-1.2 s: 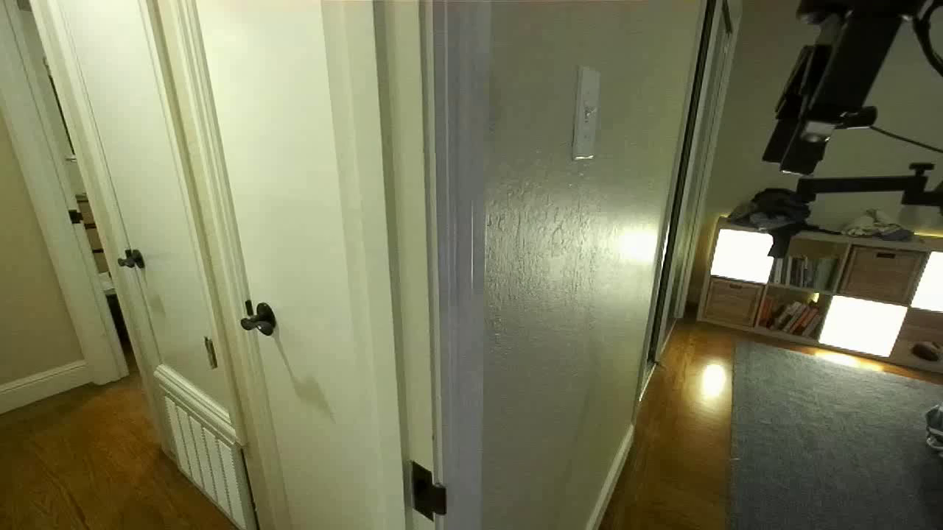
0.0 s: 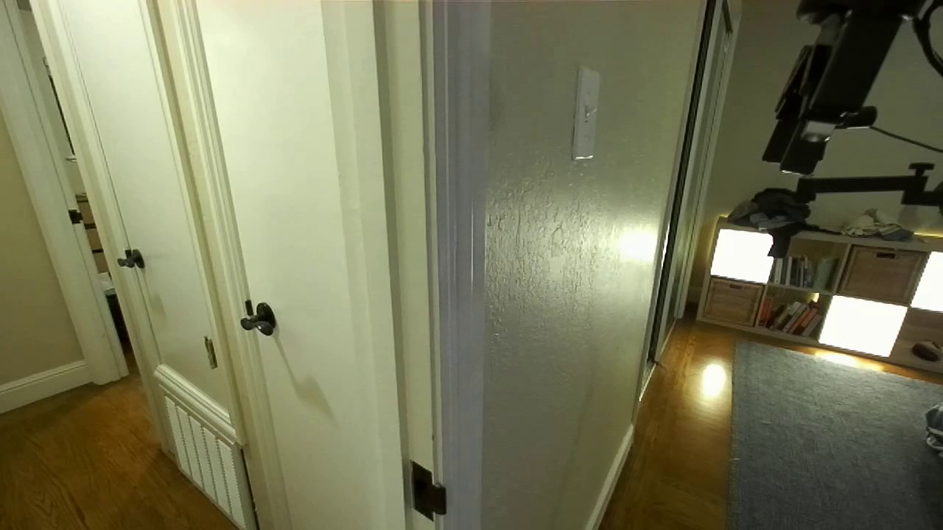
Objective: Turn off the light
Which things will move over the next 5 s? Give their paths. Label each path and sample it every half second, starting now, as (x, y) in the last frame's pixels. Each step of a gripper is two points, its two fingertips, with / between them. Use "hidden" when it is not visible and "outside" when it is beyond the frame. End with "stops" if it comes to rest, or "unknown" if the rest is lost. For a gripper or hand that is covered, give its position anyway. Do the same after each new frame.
black robot gripper: (772, 160)/(796, 172) (762, 169)/(780, 180) (721, 186)/(725, 189) (692, 183)/(697, 186) (665, 183)/(669, 186) (637, 178)/(640, 181) (622, 149)/(625, 152) (625, 120)/(628, 123) (622, 98)/(625, 101) (614, 82)/(617, 84) (606, 90)/(609, 93)

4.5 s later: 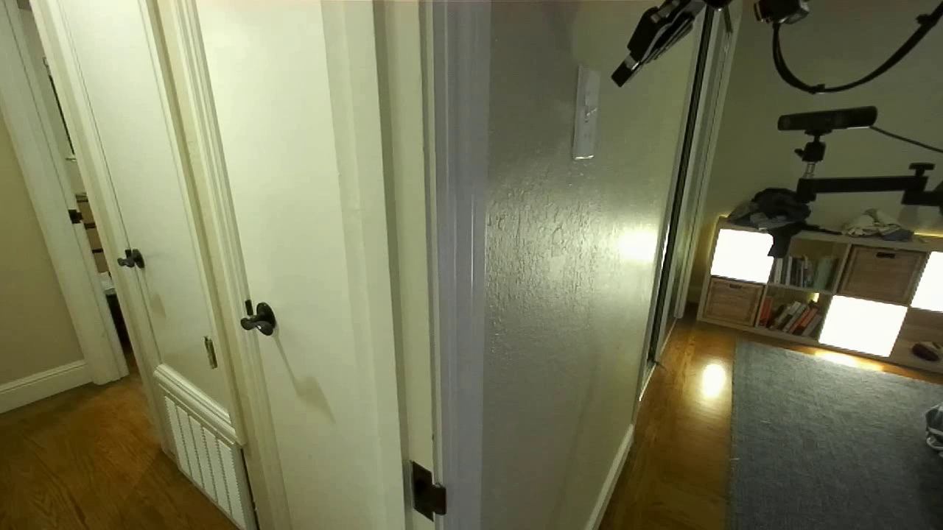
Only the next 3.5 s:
black robot gripper: (614, 81)/(617, 84) (606, 90)/(609, 93) (598, 99)/(601, 102) (593, 107)/(595, 110) (593, 115)/(596, 118) (605, 131)/(608, 134) (665, 169)/(669, 171) (731, 200)/(735, 202)

